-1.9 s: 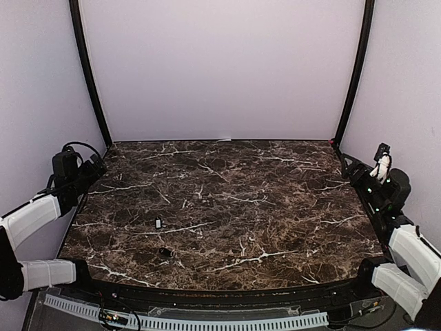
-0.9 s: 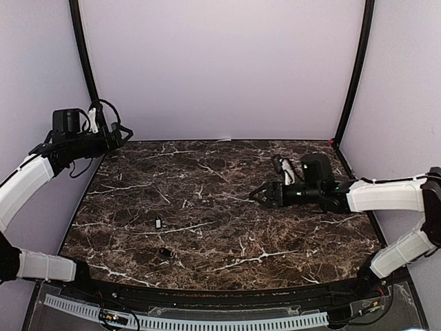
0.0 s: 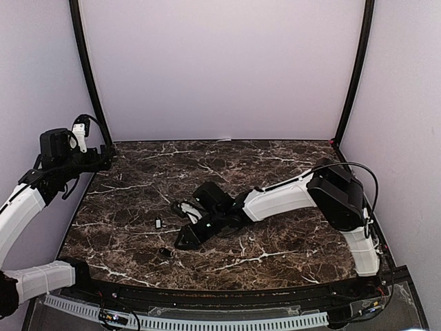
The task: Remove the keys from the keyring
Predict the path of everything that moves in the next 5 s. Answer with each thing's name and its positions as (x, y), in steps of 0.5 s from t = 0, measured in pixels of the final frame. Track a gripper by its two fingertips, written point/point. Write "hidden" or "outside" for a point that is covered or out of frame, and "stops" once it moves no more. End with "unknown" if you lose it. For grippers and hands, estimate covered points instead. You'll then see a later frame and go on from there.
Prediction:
black key tag with ring: (167, 253) (167, 253) (168, 254) (180, 249) (195, 212) (210, 189) (217, 183) (218, 184) (220, 184) (219, 177) (216, 169)
small silver key: (169, 254) (169, 254) (170, 255) (181, 250) (196, 213) (211, 189) (218, 184) (219, 185) (220, 185) (220, 180) (217, 172)
robot's left gripper: (89, 150)/(113, 150) (88, 149)/(112, 149) (87, 149)/(112, 148) (100, 149)/(117, 149) (149, 163)/(153, 166) (194, 171)/(195, 178) (215, 175)/(214, 180) (217, 176)/(217, 178) (218, 176)/(218, 176) (216, 168)/(216, 168) (213, 160)/(213, 160)
robot's right gripper: (176, 247)/(183, 243) (172, 253)/(176, 251) (174, 254)/(174, 253) (180, 247)/(180, 247) (197, 203)/(197, 203) (213, 176)/(213, 176) (221, 172)/(221, 172) (222, 174)/(222, 174) (222, 174)/(222, 174) (235, 180)/(238, 172) (220, 194)/(223, 187)

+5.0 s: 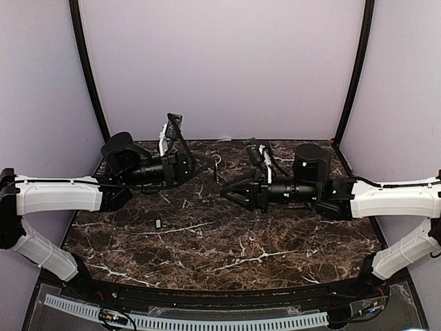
black key tag with ring: (216, 169) (216, 168) (215, 167) (215, 166) (215, 166) (215, 166) (215, 167) (216, 168) (216, 168) (215, 174) (214, 185)
robot's left gripper: (213, 160)/(213, 160) (213, 160)/(213, 160) (213, 158)/(213, 158) (213, 157)/(213, 157) (213, 157)/(213, 157) (213, 158)/(213, 158) (213, 159)/(213, 159) (213, 160)/(213, 160) (213, 160)/(213, 160) (214, 164)/(214, 164) (212, 176)/(212, 176)
robot's right gripper: (221, 194)/(224, 187) (213, 188)/(218, 182) (216, 183)/(222, 177) (214, 187)/(221, 180) (217, 184)/(225, 177) (214, 181)/(221, 175) (218, 179)/(224, 173) (216, 174)/(221, 170) (218, 169)/(219, 169) (218, 170)/(218, 170) (215, 182)/(216, 181)

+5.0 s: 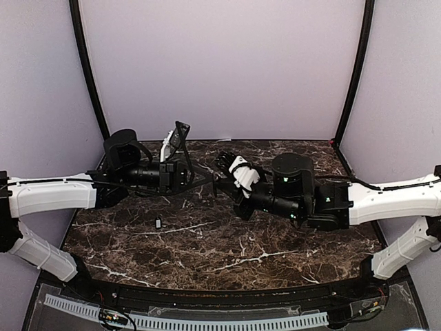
black key tag with ring: (214, 186) (214, 193) (214, 205) (211, 209) (196, 191) (188, 190) (183, 192) (183, 193) (191, 187) (198, 187) (200, 188)
small silver key: hidden (218, 188) hidden hidden (261, 183) (256, 194) (253, 200) stops
robot's left gripper: (212, 179)/(212, 179) (212, 185)/(212, 185) (212, 190)/(212, 190) (211, 205)/(211, 205) (187, 180)/(187, 180) (184, 181)/(184, 181) (181, 188)/(181, 188) (179, 187)/(179, 187) (185, 181)/(185, 181) (195, 182)/(195, 182) (190, 183)/(197, 181)
robot's right gripper: (216, 184)/(216, 184) (216, 189)/(216, 189) (218, 190)/(218, 189) (218, 184)/(218, 184) (255, 173)/(255, 173) (256, 197)/(256, 197) (253, 202)/(253, 202) (251, 202)/(259, 200) (261, 177)/(273, 173) (281, 155)/(295, 149) (290, 155)/(305, 149)

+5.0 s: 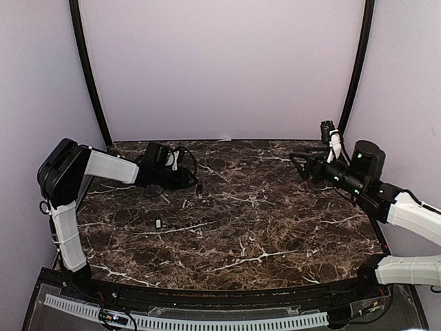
white-labelled key tag with ring: (158, 223) (158, 223) (158, 223) (158, 223) (159, 223) (160, 224) (161, 224) (169, 212) (191, 199) (204, 193) (208, 193)
small silver key: hidden hidden hidden hidden hidden hidden (170, 224) (171, 212) (193, 200) (205, 195) (209, 194)
robot's left gripper: (189, 183)/(196, 181) (169, 178)/(182, 175) (154, 207)/(167, 205) (156, 212)/(164, 210) (160, 212)/(164, 212) (159, 215)/(162, 215) (161, 215)/(161, 215) (168, 204)/(169, 204) (194, 189)/(194, 189) (204, 180)/(204, 180) (207, 180)/(207, 180)
robot's right gripper: (291, 155)/(306, 150) (288, 155)/(304, 151) (268, 158)/(281, 158) (258, 154)/(266, 153) (258, 156)/(266, 155) (258, 156)/(266, 155) (260, 158)/(269, 156) (250, 166)/(257, 162) (225, 200)/(232, 187) (212, 210)/(224, 195) (207, 201)/(221, 189)

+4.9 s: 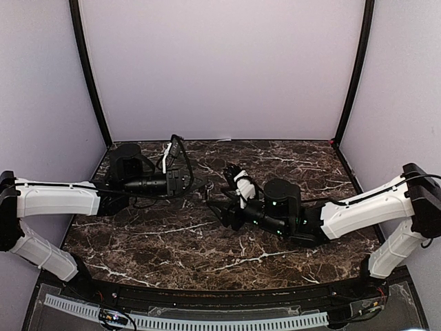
white-labelled key tag with ring: (207, 193) (209, 190) (208, 188) (207, 185) (210, 186) (212, 184) (212, 183) (212, 182) (197, 181) (162, 185) (153, 190)
small silver key: (209, 194) (210, 192) (211, 189) (211, 187) hidden hidden hidden hidden hidden (268, 183) (259, 198)
robot's left gripper: (207, 181)/(207, 181) (208, 178)/(208, 178) (208, 176)/(208, 176) (209, 175)/(209, 175) (209, 175)/(209, 175) (209, 173)/(209, 173) (210, 175)/(210, 175) (210, 174)/(210, 174) (195, 169)/(195, 168) (158, 177)/(158, 177) (150, 181)/(150, 180)
robot's right gripper: (207, 203)/(221, 191) (206, 197)/(219, 187) (210, 193)/(219, 187) (205, 192)/(215, 184) (206, 190)/(212, 185) (208, 188)/(210, 187) (208, 188)/(208, 188) (206, 194)/(206, 194) (226, 201)/(226, 201) (266, 181)/(266, 181) (261, 199)/(261, 199)

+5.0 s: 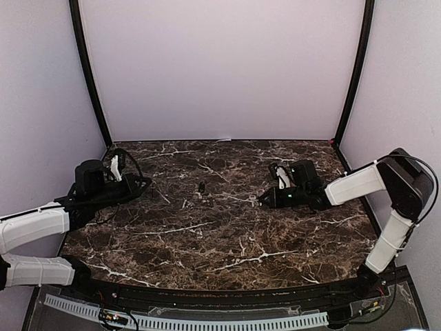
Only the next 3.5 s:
white-labelled key tag with ring: (152, 191) (152, 193) (151, 194) (150, 194) (159, 196) (178, 191) (181, 191) (182, 191)
robot's left gripper: (150, 181)/(150, 181) (150, 183)/(150, 183) (149, 184)/(149, 183) (148, 184)/(148, 184) (159, 191)/(159, 191) (180, 182)/(180, 182) (181, 182)/(191, 178) (151, 172)/(162, 167)
robot's right gripper: (260, 199)/(260, 199) (261, 199)/(261, 199) (259, 199)/(259, 199) (259, 197)/(266, 198) (271, 180)/(282, 181) (288, 189)/(300, 190) (293, 189)/(307, 191) (296, 172)/(312, 176)

